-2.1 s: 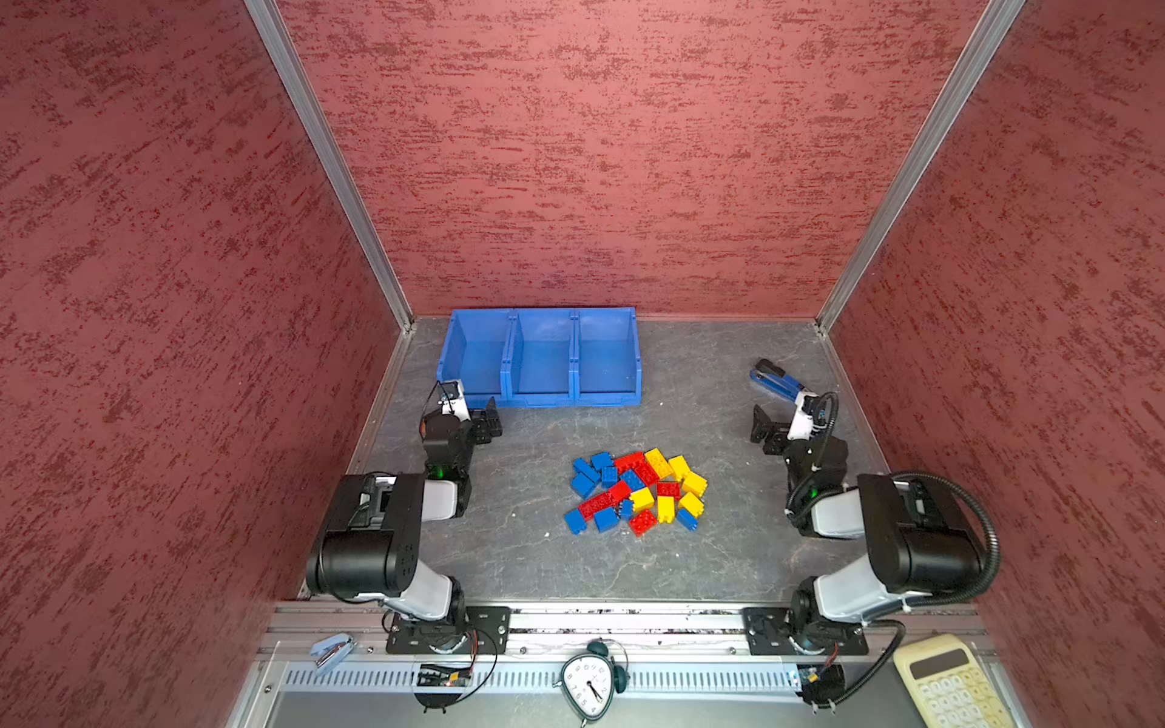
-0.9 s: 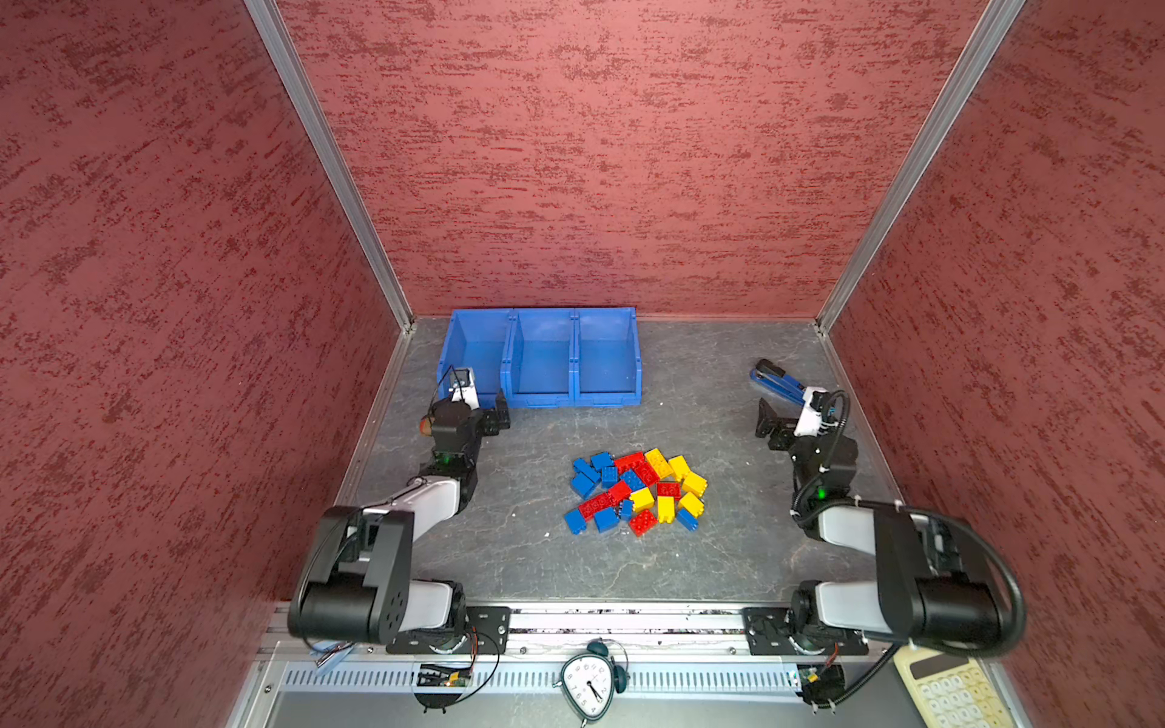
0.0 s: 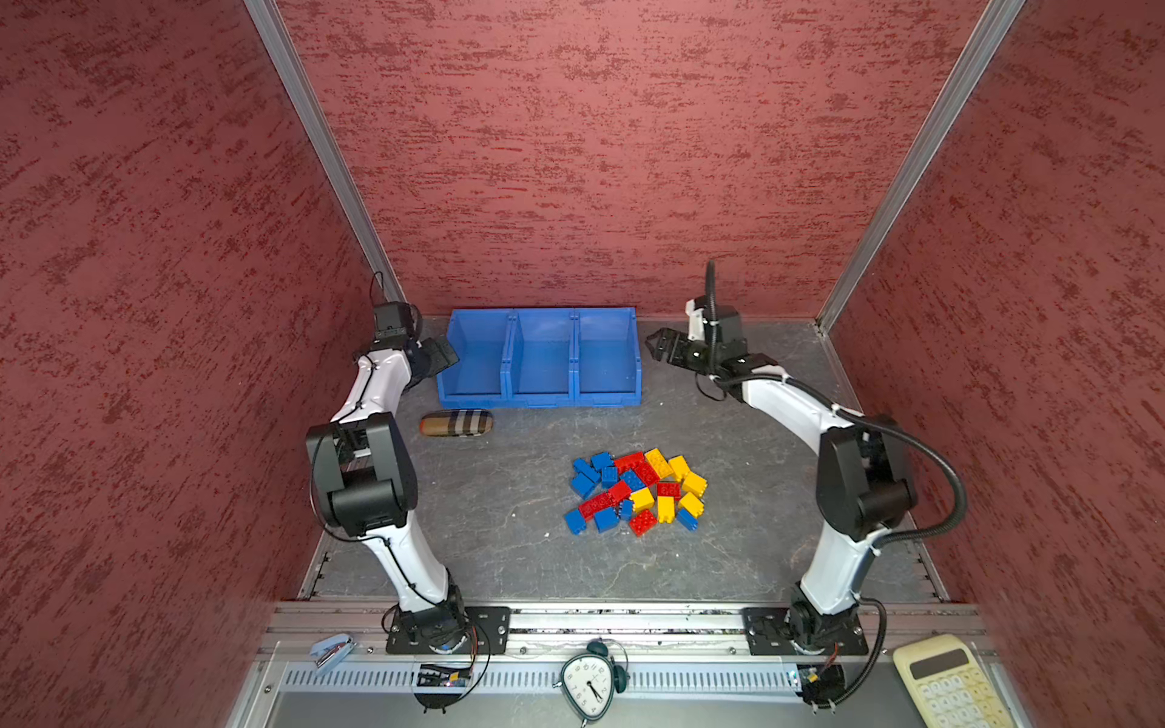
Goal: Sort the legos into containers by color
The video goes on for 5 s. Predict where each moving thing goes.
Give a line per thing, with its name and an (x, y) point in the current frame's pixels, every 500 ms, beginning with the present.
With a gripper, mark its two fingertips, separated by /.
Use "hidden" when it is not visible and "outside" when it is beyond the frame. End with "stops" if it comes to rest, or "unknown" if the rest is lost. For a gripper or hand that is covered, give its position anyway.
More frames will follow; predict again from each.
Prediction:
blue three-compartment bin: (541, 357) (556, 359) (572, 360) (633, 384) (630, 395) stops
robot's left gripper: (413, 377)/(450, 356) (435, 380)/(452, 372) (472, 378)/(477, 378) (529, 401)/(534, 401) (513, 420)/(530, 418) (501, 413)/(543, 406) (493, 389)/(539, 379) stops
robot's right gripper: (650, 339)/(682, 349) (634, 373)/(647, 373) (664, 378)/(669, 378) (727, 410)/(733, 411) (722, 414)/(734, 415) (729, 400)/(765, 406) (692, 484)/(725, 483) (681, 484)/(709, 478) (689, 483)/(709, 479) (694, 482)/(714, 479) (680, 390)/(700, 389)

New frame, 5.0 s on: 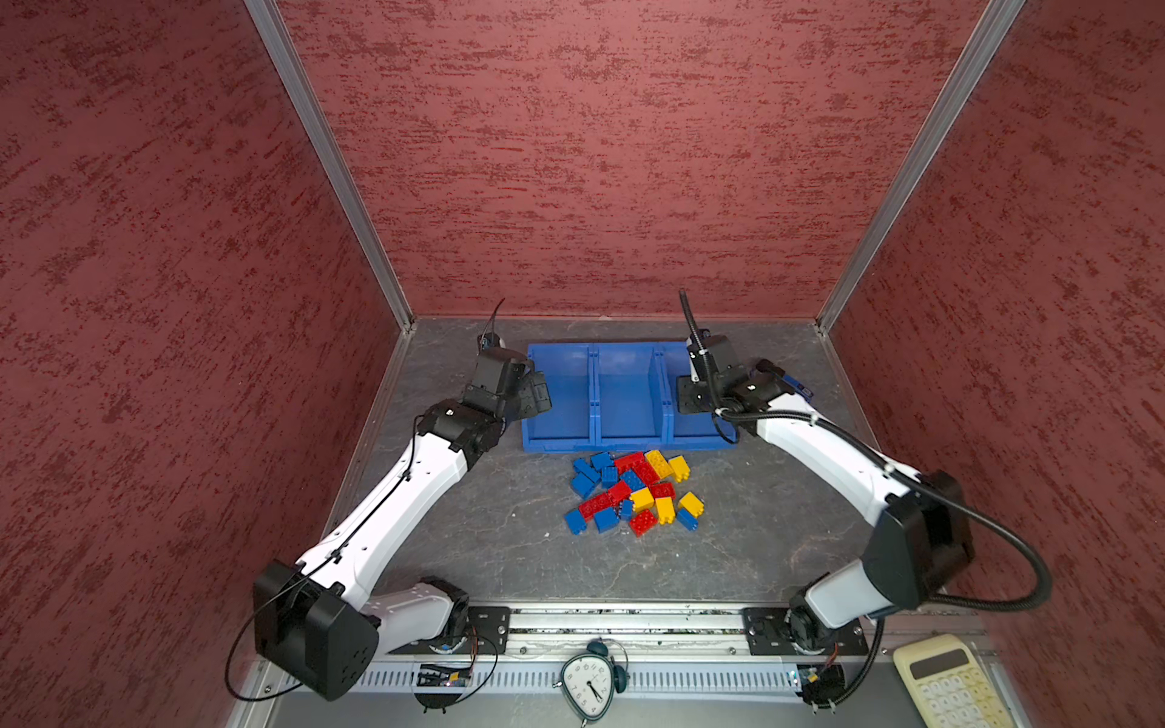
yellow lego brick: (679, 468) (679, 468) hidden hidden hidden (692, 413) hidden (684, 422) stops
robot's left gripper: (493, 395)/(540, 384) (485, 408)/(533, 397) (516, 430)/(564, 427) (510, 428)/(556, 416) (506, 424)/(552, 410) (513, 426)/(558, 412) (513, 437)/(559, 425) stops
robot's right gripper: (680, 390)/(700, 389) (678, 394)/(703, 393) (693, 438)/(723, 436) (668, 472)/(691, 469) (680, 471)/(693, 469) (687, 413)/(701, 412) (684, 417)/(711, 417) (685, 490)/(726, 493) (681, 505)/(710, 503) (688, 507)/(710, 506) (690, 444)/(705, 444)

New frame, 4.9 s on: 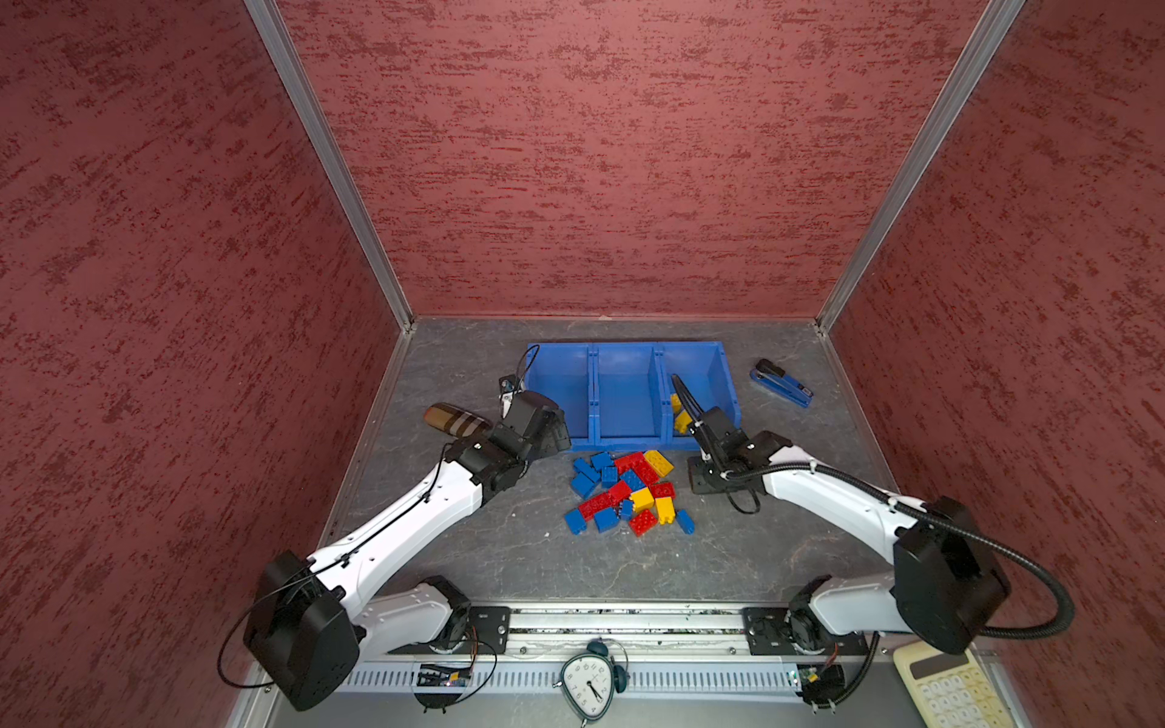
blue lego brick: (684, 521) (684, 521) (684, 521) hidden hidden hidden hidden (633, 413) stops
robot's left gripper: (514, 435)/(559, 424) (513, 446)/(559, 436) (533, 456)/(579, 455) (543, 474)/(587, 477) (540, 469)/(585, 471) (536, 469)/(581, 469) (547, 476)/(590, 480) (592, 508)/(623, 526) (596, 530)/(622, 548) (588, 521)/(614, 535) (601, 516)/(622, 531)
robot's right gripper: (695, 479)/(710, 478) (680, 424)/(701, 423) (683, 456)/(714, 453) (679, 529)/(699, 524) (687, 519)/(695, 517) (634, 431)/(641, 429) (623, 419)/(642, 414) (657, 431)/(700, 421) (675, 429)/(721, 424) stops

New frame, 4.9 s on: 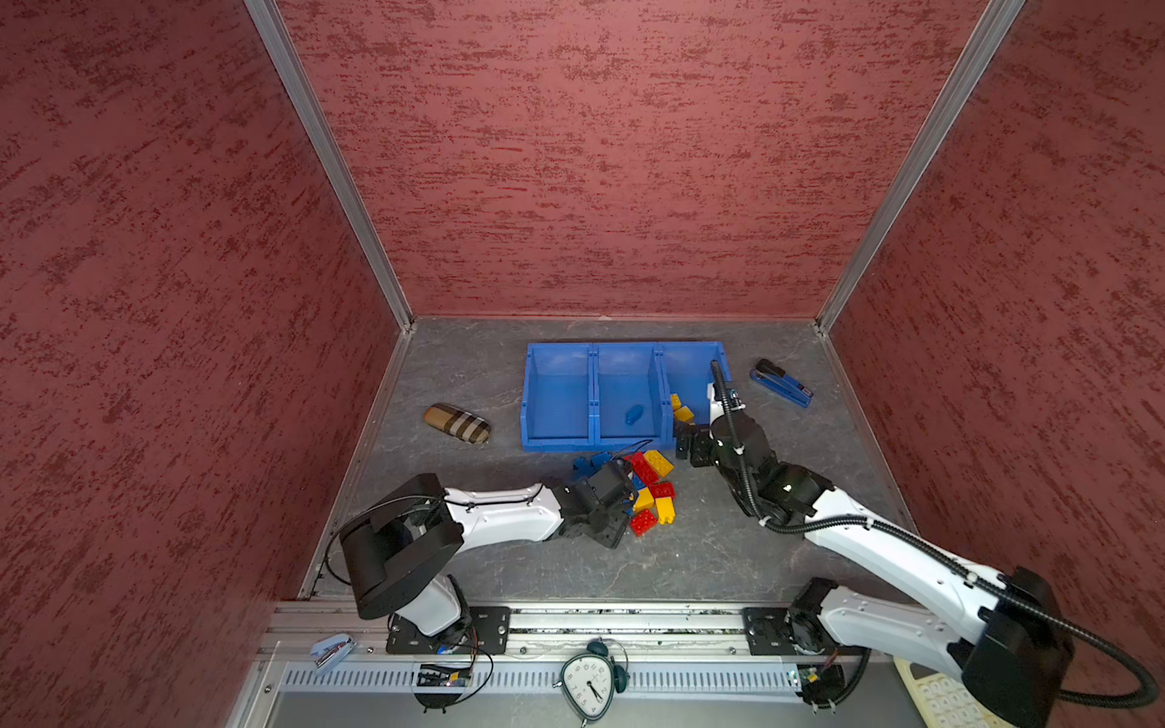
robot's left gripper: (599, 515)/(623, 530) (601, 523)/(612, 531) (630, 418)/(643, 423) (624, 404)/(637, 406) (608, 407)/(648, 416) (553, 478)/(597, 487) (556, 514)/(592, 532) (561, 514)/(586, 528) (565, 519)/(581, 529) (609, 445)/(626, 455) (618, 399)/(634, 406)

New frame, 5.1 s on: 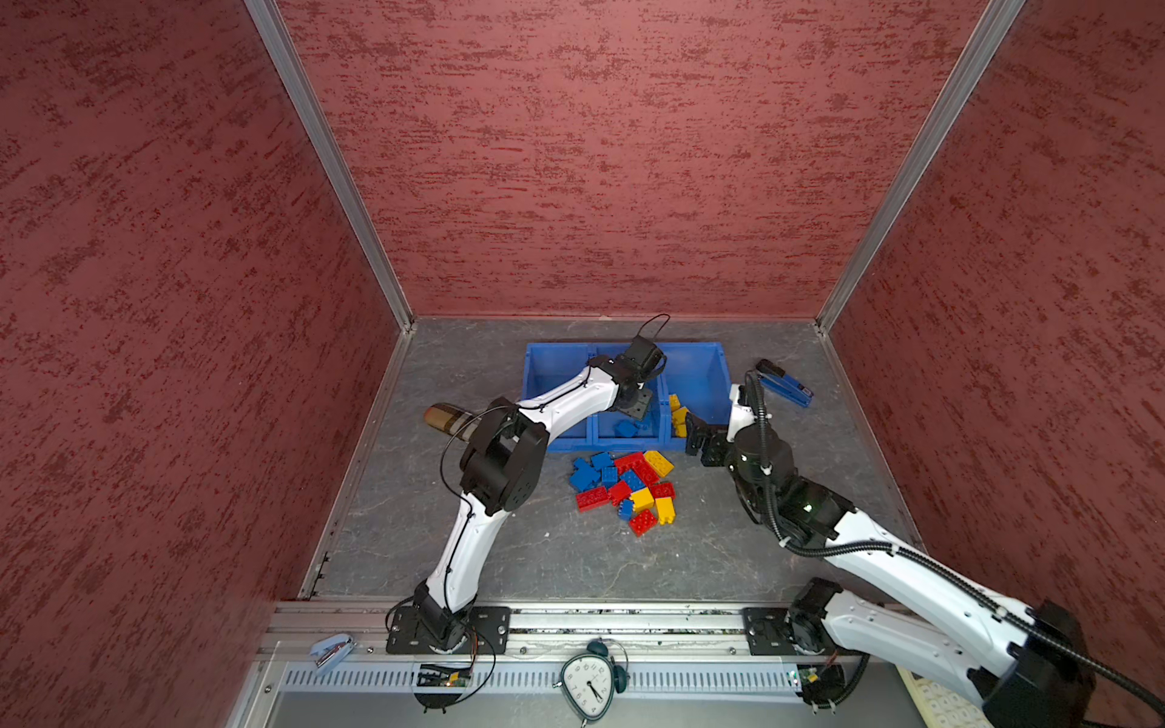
yellow lego brick: (664, 510) (664, 510) (664, 510) (664, 510) hidden (683, 468) (688, 431) hidden hidden hidden hidden
robot's left gripper: (617, 396)/(639, 406) (617, 379)/(660, 397) (564, 459)/(610, 471) (538, 452)/(585, 451) (540, 451)/(587, 449) (541, 452)/(587, 450) (537, 464)/(583, 462) (545, 496)/(588, 496) (571, 498)/(611, 504) (583, 496)/(615, 509) (590, 508)/(601, 515)
robot's right gripper: (688, 416)/(734, 417) (669, 442)/(710, 435) (671, 497)/(705, 490) (658, 517)/(685, 511) (664, 512)/(684, 507) (672, 501)/(685, 497) (689, 415)/(703, 414) (688, 404)/(710, 404) (685, 412)/(725, 413) stops

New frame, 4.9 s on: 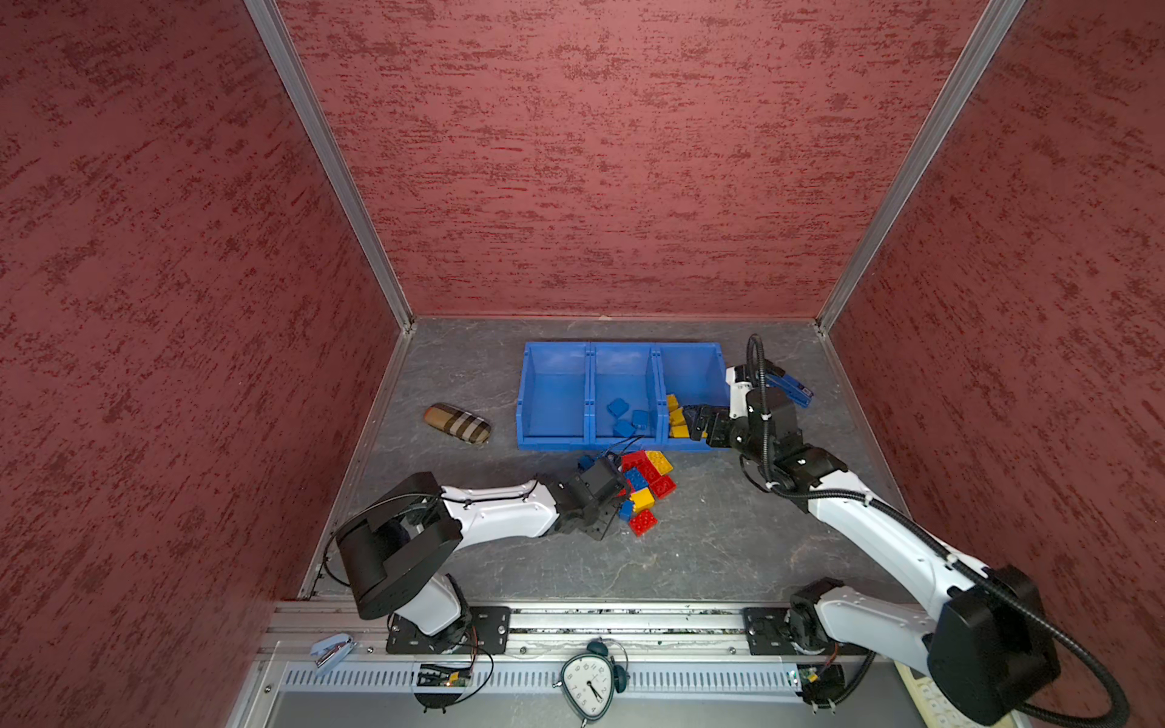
long red lego brick: hidden (588, 459) (553, 415) hidden hidden hidden (546, 409) (548, 408) hidden hidden (544, 408)
robot's left gripper: (590, 508)/(604, 516) (583, 493)/(596, 500) (536, 400)/(551, 399) (547, 391)/(559, 390) (536, 395)/(577, 395) (580, 460)/(616, 477) (569, 482)/(595, 495) (585, 480)/(599, 489) (611, 416)/(628, 424) (613, 397)/(629, 402) (621, 396)/(653, 408)

